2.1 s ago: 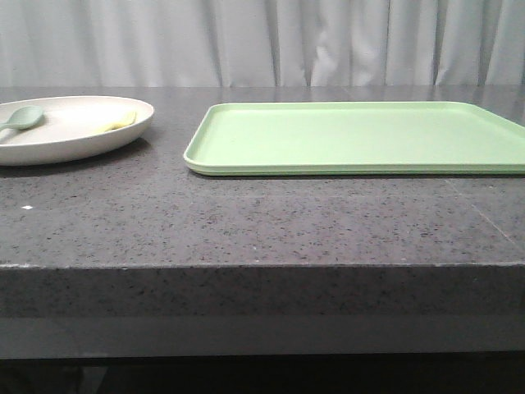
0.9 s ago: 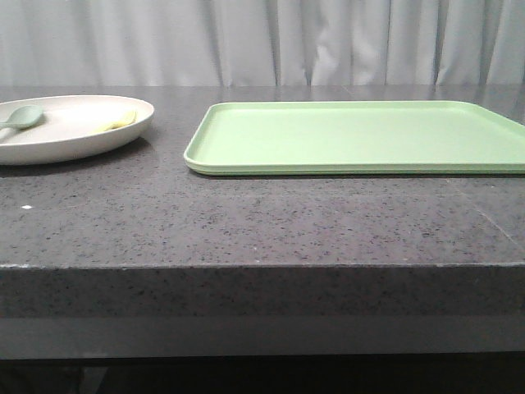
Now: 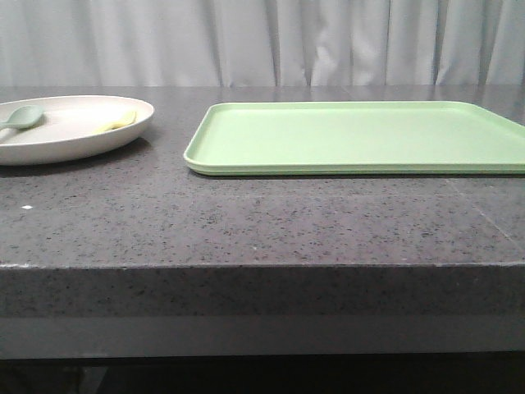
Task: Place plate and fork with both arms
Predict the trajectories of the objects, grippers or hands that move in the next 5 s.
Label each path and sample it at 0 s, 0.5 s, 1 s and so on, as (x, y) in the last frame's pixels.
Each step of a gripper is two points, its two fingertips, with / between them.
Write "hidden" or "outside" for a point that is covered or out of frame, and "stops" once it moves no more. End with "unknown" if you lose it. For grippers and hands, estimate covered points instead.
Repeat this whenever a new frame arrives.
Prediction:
cream plate: (49, 130) (49, 130) (49, 130) (49, 130) (49, 130) (49, 130) (49, 130) (49, 130) (49, 130) (58, 130) (98, 107)
yellow fork: (111, 126) (111, 126) (111, 126) (111, 126) (111, 126) (111, 126) (111, 126) (111, 126) (111, 126) (116, 128) (160, 103)
pale green spoon: (10, 124) (10, 124) (10, 124) (10, 124) (10, 124) (10, 124) (10, 124) (10, 124) (10, 124) (20, 120) (59, 101)

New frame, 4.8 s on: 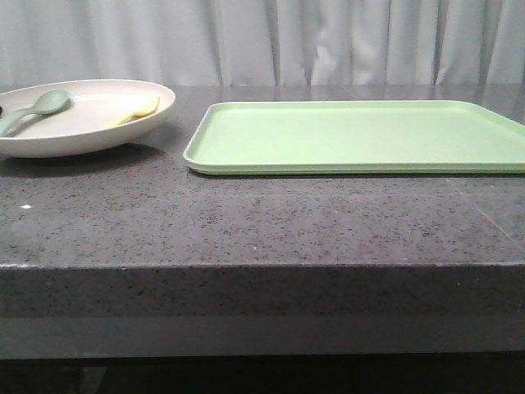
cream plate: (71, 118) (136, 90) (265, 78) (358, 106) (372, 120) (373, 125) stops
yellow fork: (130, 114) (202, 86) (321, 78) (402, 109) (415, 126) stops
pale green spoon: (32, 111) (97, 86) (216, 72) (301, 96) (314, 111) (313, 118) stops
robot's left gripper: outside (51, 90)/(53, 89) (168, 61)/(170, 60) (259, 97)/(261, 97) (273, 109)/(275, 108) (258, 109)/(283, 100) outside outside outside outside outside

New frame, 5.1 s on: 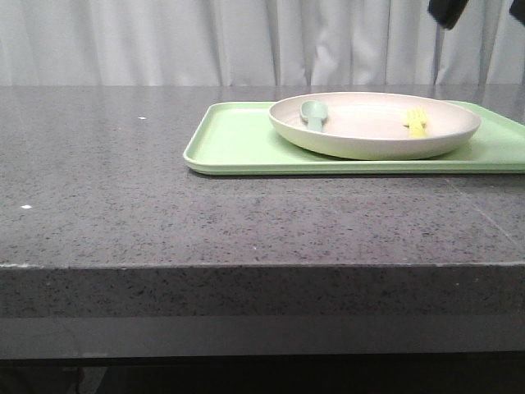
yellow fork: (417, 127) (417, 127) (417, 127) (417, 127) (418, 127) (418, 124) (437, 98) (500, 36) (522, 83) (507, 115) (495, 140)
robot's right gripper: (460, 6)/outside (413, 63)/(472, 62) (399, 101)/(453, 105) (403, 121)/(436, 124) (411, 121)/(427, 123) (413, 121)/(424, 122) (417, 101)/(426, 102) outside (504, 91)/(512, 95) (489, 116)/(502, 123) (499, 94)/outside

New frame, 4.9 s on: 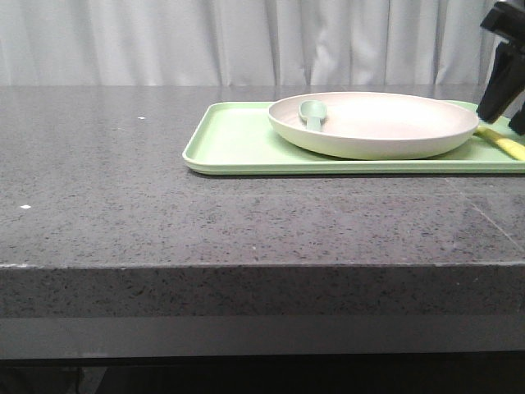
robot's right gripper: (492, 112)/(522, 126) outside outside outside outside outside outside outside outside stops

